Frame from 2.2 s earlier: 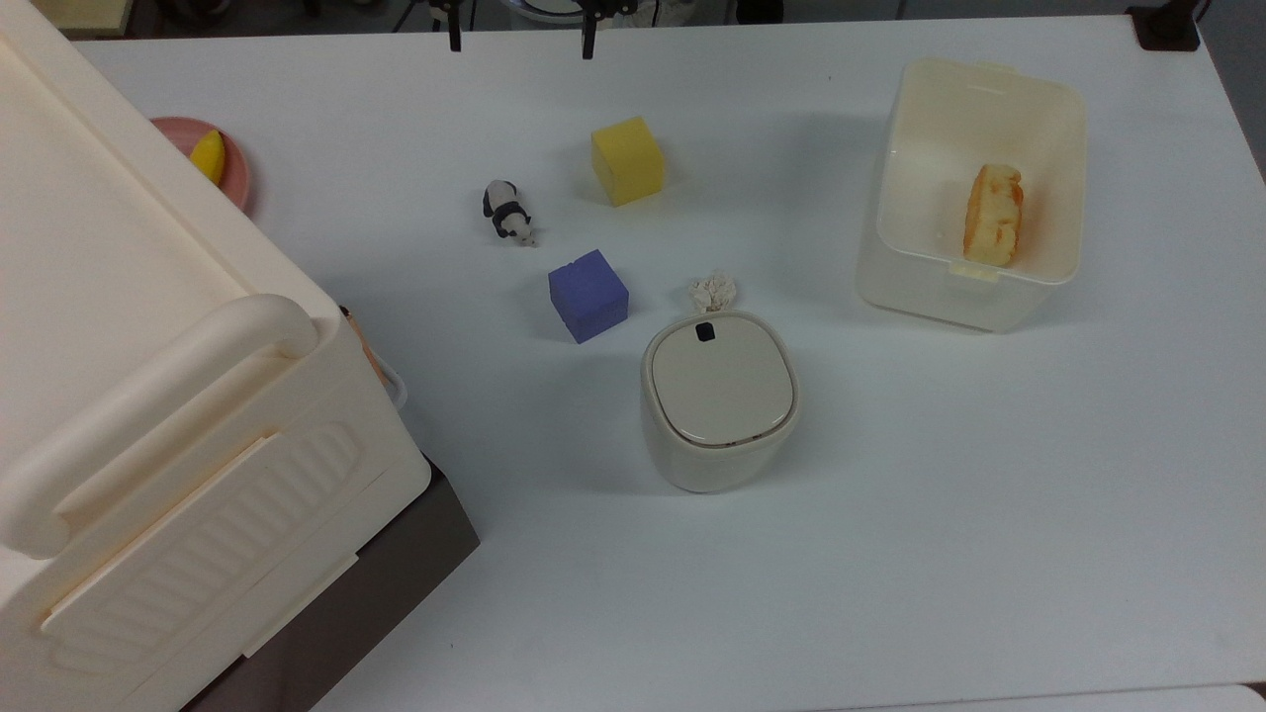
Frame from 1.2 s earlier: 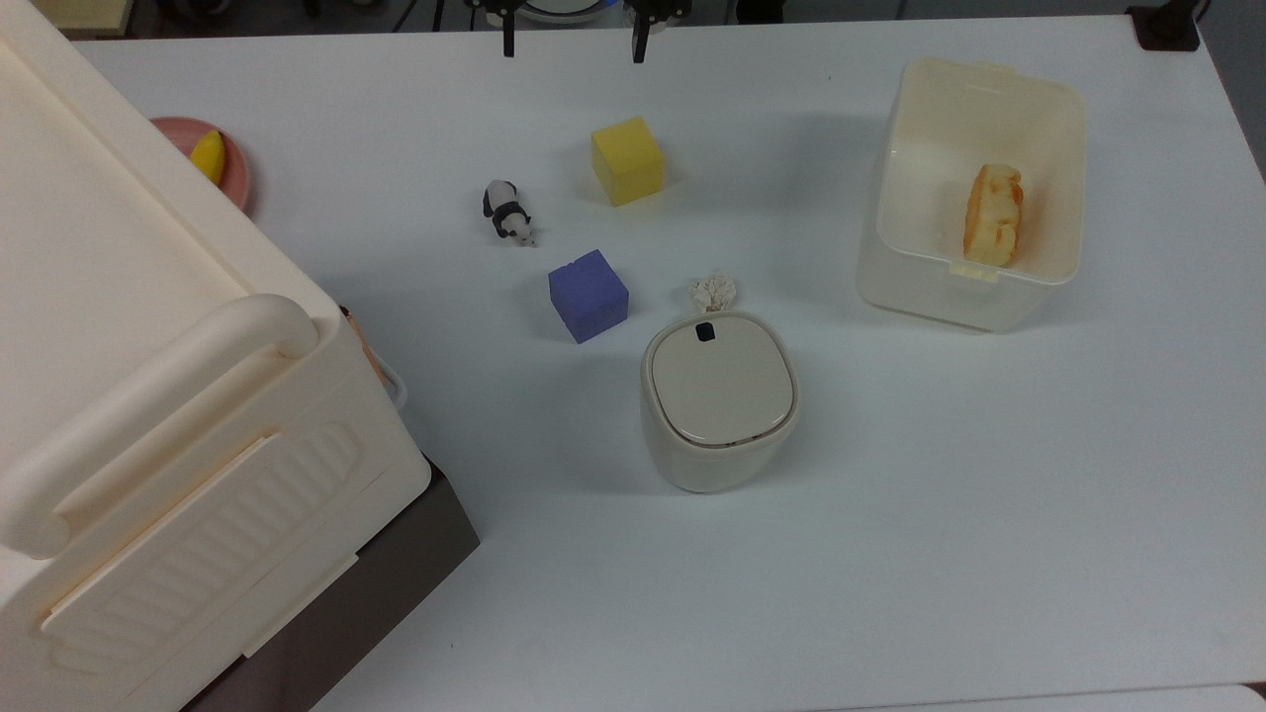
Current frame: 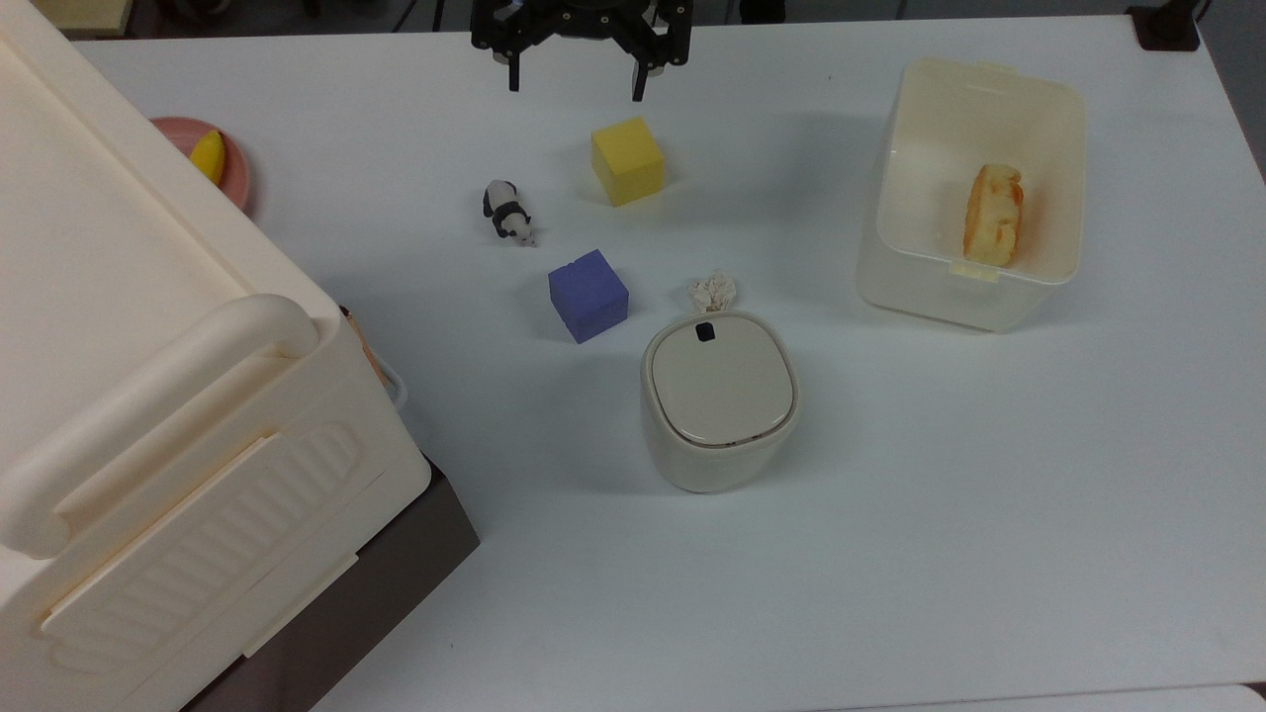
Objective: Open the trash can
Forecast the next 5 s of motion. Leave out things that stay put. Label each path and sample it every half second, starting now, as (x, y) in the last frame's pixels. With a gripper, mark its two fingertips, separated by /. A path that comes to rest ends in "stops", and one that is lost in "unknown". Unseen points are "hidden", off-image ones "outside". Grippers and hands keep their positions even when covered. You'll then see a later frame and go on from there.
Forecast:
gripper: (523, 86)/(632, 96) (529, 94)/(637, 104) (529, 99)/(637, 107) (543, 139)/(648, 146) (556, 139)/(617, 143) (584, 132)/(585, 132) (620, 177)/(622, 177) (684, 282)/(685, 281) (698, 297)/(699, 296) (693, 304)/(694, 304) (678, 313)/(679, 313)

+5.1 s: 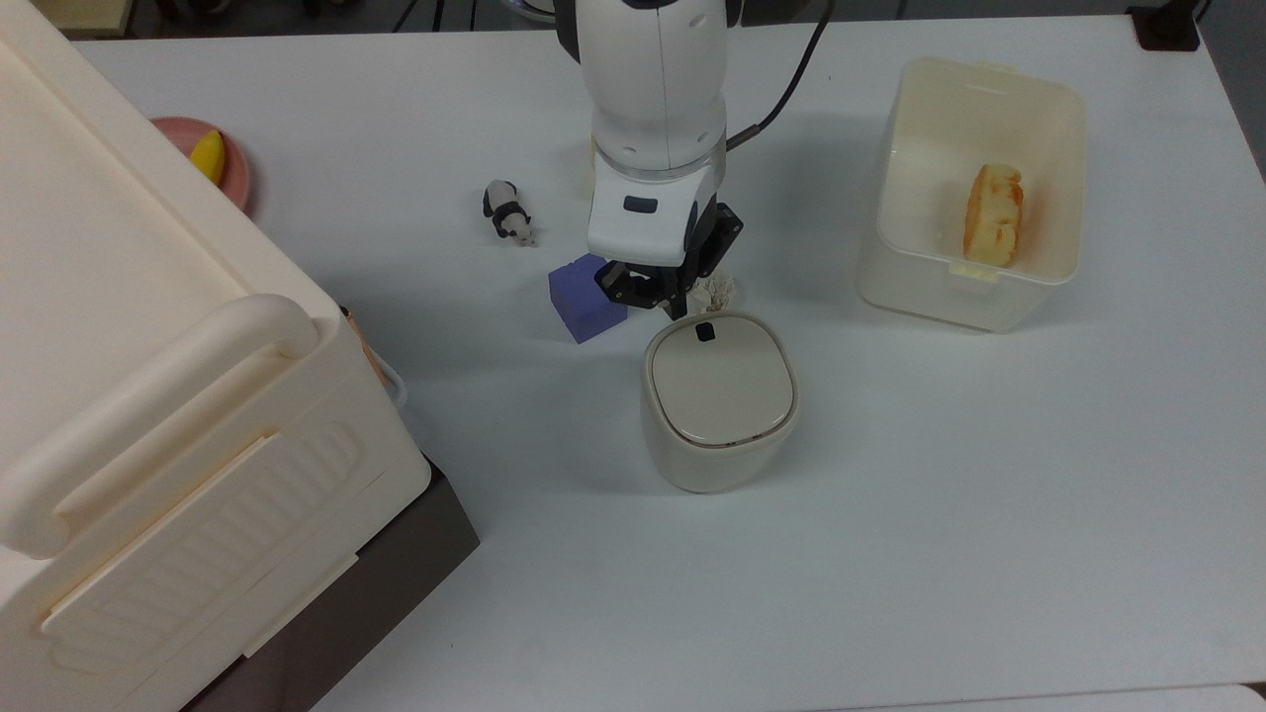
gripper: (676, 314)/(677, 314) (685, 334)/(686, 334) (722, 343)/(723, 343) (733, 341)/(734, 341) (733, 346)/(734, 345) (742, 353)/(743, 353) (750, 315)/(751, 314) (682, 159)/(683, 159) (621, 90)/(622, 90) (529, 42)/(595, 37) (502, 9)/(619, 2)

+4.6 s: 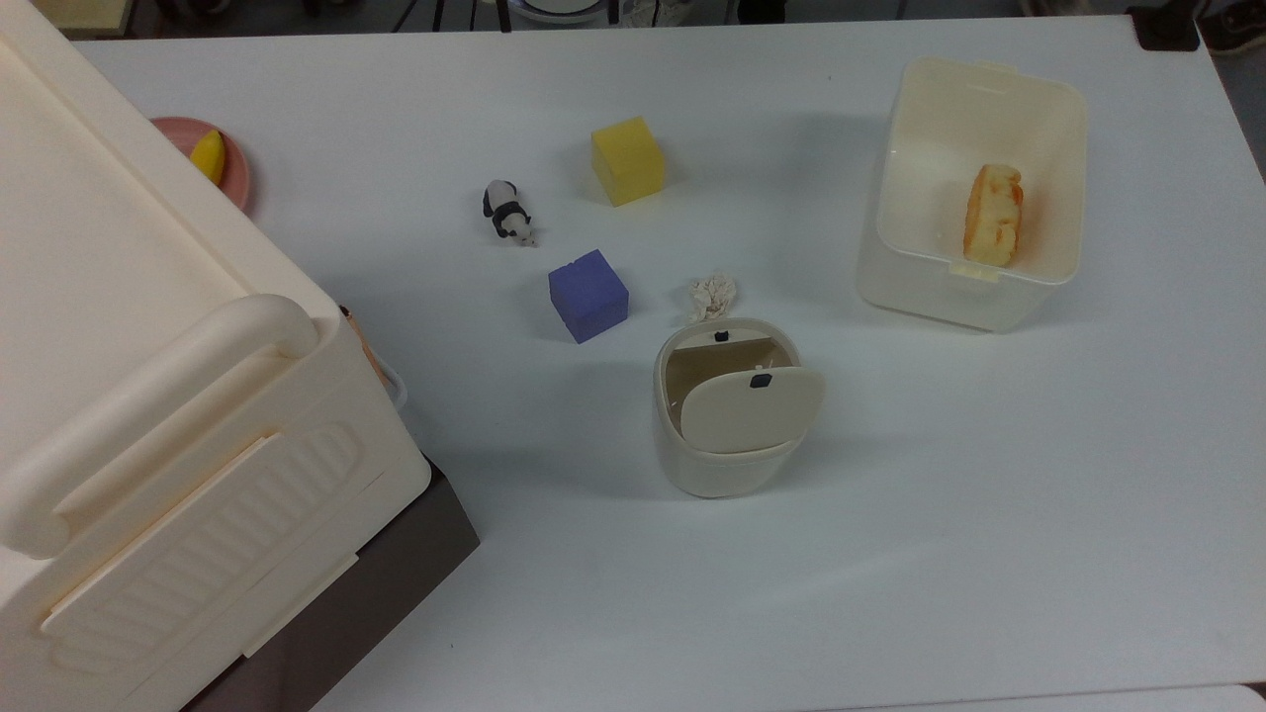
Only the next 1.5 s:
gripper: (515, 28)/(608, 22) (496, 14)/(611, 8) outside outside

